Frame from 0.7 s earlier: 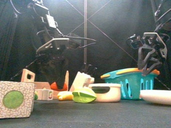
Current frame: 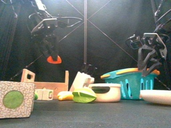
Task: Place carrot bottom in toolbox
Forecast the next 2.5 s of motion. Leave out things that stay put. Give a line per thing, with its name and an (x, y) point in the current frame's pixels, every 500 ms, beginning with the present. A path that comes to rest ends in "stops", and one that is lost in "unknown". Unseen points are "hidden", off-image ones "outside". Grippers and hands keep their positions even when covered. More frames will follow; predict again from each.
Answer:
robot's left gripper: (51, 53) (42, 62) (46, 66) (45, 72) stops
robot's right gripper: (145, 65) (144, 65) (142, 67) (140, 65) stops

